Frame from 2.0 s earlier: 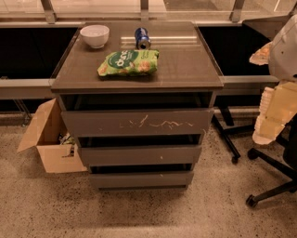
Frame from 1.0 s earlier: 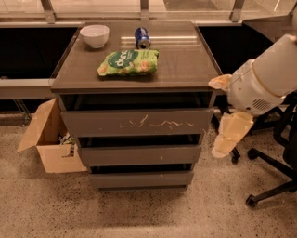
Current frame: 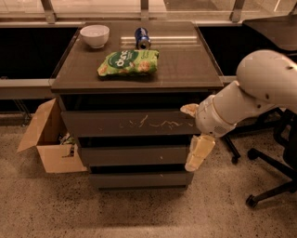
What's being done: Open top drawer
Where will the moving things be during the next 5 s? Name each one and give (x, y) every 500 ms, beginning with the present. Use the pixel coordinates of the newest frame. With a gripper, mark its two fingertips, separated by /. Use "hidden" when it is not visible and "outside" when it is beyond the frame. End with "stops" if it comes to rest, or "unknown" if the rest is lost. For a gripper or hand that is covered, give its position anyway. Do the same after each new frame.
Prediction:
gray scratched top drawer: (138, 116) (138, 116) (138, 116) (138, 116) (138, 116) (138, 116) (138, 116) (137, 123) (137, 132) stops
robot gripper: (181, 109)/(188, 169) (179, 114)/(186, 170) (178, 114)/(184, 167) (178, 107)/(186, 158) (178, 99)/(187, 148) (177, 103)/(184, 149) (176, 106)/(181, 150) (176, 114)/(178, 142) (175, 127)/(176, 138) (175, 125)/(176, 136) (174, 125)/(176, 135)

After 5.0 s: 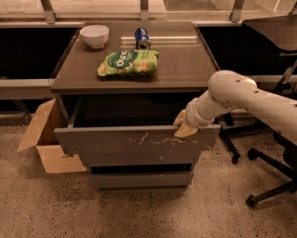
robot gripper: (174, 125)/(176, 135) (172, 117)/(178, 148) (171, 121)/(178, 154) (170, 131)/(177, 158) (170, 140)/(176, 161) (174, 143)/(176, 148) (180, 138)/(181, 141) (184, 119)/(190, 152) (187, 111)/(197, 162) (184, 117)/(193, 159) (179, 125)/(183, 149)

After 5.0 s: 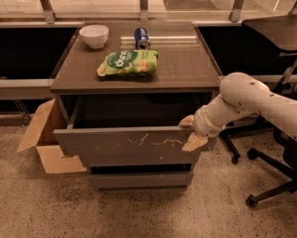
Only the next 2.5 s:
gray scratched top drawer: (136, 131) (136, 137) (136, 140) stops
robot gripper: (179, 125)/(183, 149) (179, 134)/(182, 145) (179, 138)/(182, 149) stops

